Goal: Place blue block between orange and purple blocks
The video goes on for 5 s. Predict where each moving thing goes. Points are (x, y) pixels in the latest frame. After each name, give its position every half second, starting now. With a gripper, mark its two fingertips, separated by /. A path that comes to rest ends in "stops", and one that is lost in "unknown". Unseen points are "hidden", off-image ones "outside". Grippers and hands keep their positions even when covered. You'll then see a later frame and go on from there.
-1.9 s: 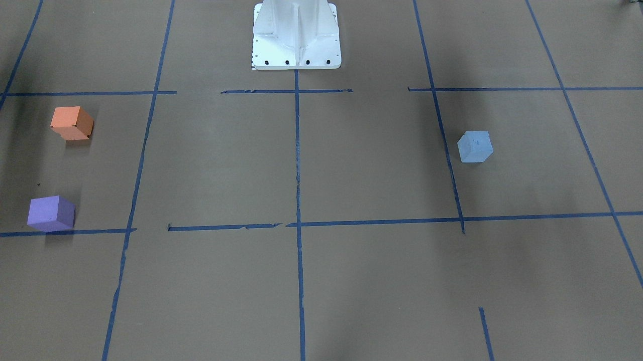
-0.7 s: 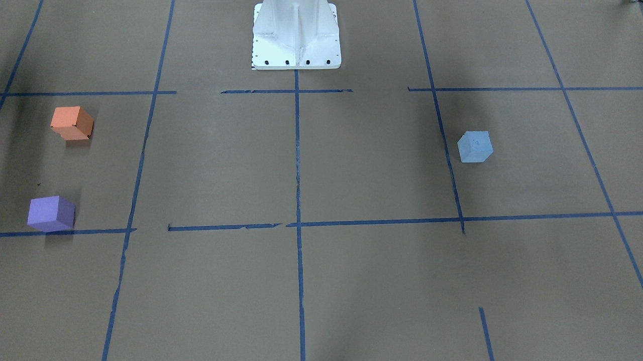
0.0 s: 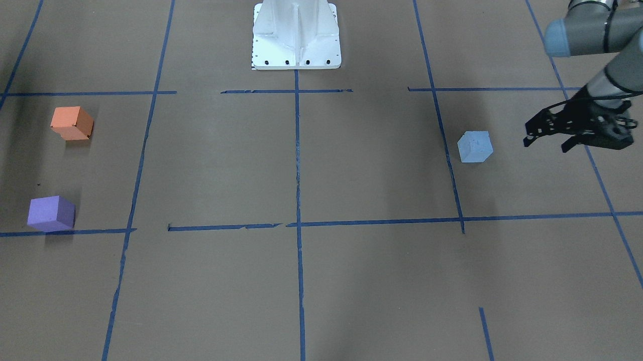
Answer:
light blue block: (475, 146) (475, 146) (463, 149) (450, 153) (423, 155) (347, 152) (330, 154) (313, 157) (297, 159) stops
robot's left gripper: (551, 150)/(516, 147) (501, 147)/(468, 148) (489, 148)/(457, 149) (478, 153)/(456, 153) (434, 163)/(415, 160) (347, 158)/(327, 157) (307, 164)/(285, 165) (317, 165)/(282, 167) (383, 157)/(345, 156) (570, 172)/(525, 166) outside

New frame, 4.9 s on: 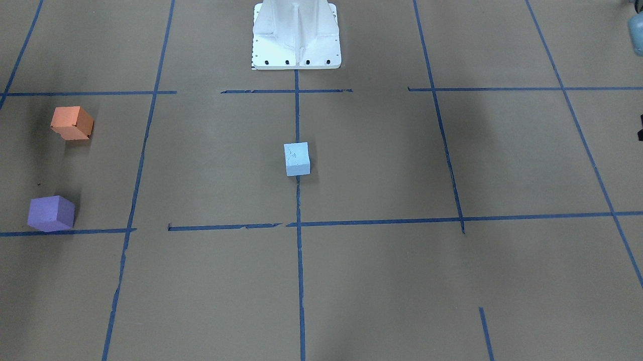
light blue block: (297, 159) (297, 159) (297, 159) (297, 159) (297, 159) (297, 161) (294, 165) (240, 166) (128, 162) (76, 162) (67, 166)
robot's right gripper: outside (72, 165)/(27, 177) (212, 158)/(172, 167) (307, 157)/(270, 163) (316, 161)/(281, 165) (315, 165)/(282, 168) (302, 175)/(282, 176) (225, 185)/(203, 185) (118, 171)/(96, 173) (73, 163)/(52, 164) (77, 161)/(39, 163)

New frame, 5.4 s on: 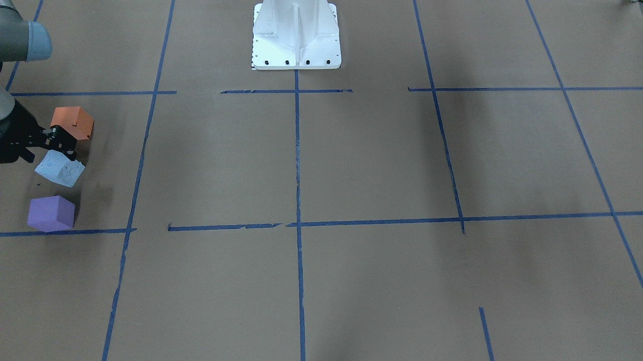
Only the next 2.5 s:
robot's right gripper: (60, 161)/(21, 163) outside outside outside stops

